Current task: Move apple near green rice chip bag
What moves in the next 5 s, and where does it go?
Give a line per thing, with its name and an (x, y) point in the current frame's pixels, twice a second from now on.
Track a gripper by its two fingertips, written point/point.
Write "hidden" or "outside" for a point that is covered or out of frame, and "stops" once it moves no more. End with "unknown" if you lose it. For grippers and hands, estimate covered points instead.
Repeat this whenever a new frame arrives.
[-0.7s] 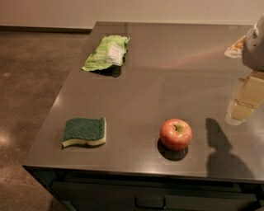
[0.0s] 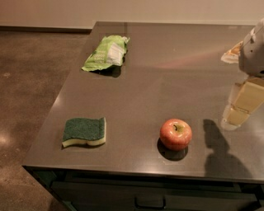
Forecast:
red apple: (176, 134) (176, 134) (176, 134) (176, 134) (176, 134) (176, 133) (176, 127) (174, 113) (165, 95) (156, 81) (145, 73)
robot gripper: (227, 127)/(222, 59) (212, 141)/(207, 73) (197, 155)/(192, 86) (188, 164)/(181, 96) (183, 165)/(176, 103) (180, 156)/(175, 112) (178, 143)/(175, 111) (174, 129)/(173, 100) (164, 109)/(165, 83) (154, 93)/(157, 71) (141, 84)/(146, 64)

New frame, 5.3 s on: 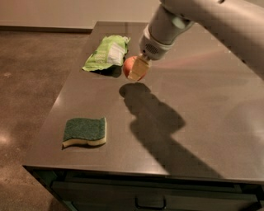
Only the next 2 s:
red apple: (135, 68) (128, 67) (127, 69) (128, 71) (130, 71)
robot gripper: (132, 79)/(136, 60) (124, 78)/(129, 60) (123, 79)/(127, 61) (124, 83)/(128, 61) (122, 90)/(128, 57)

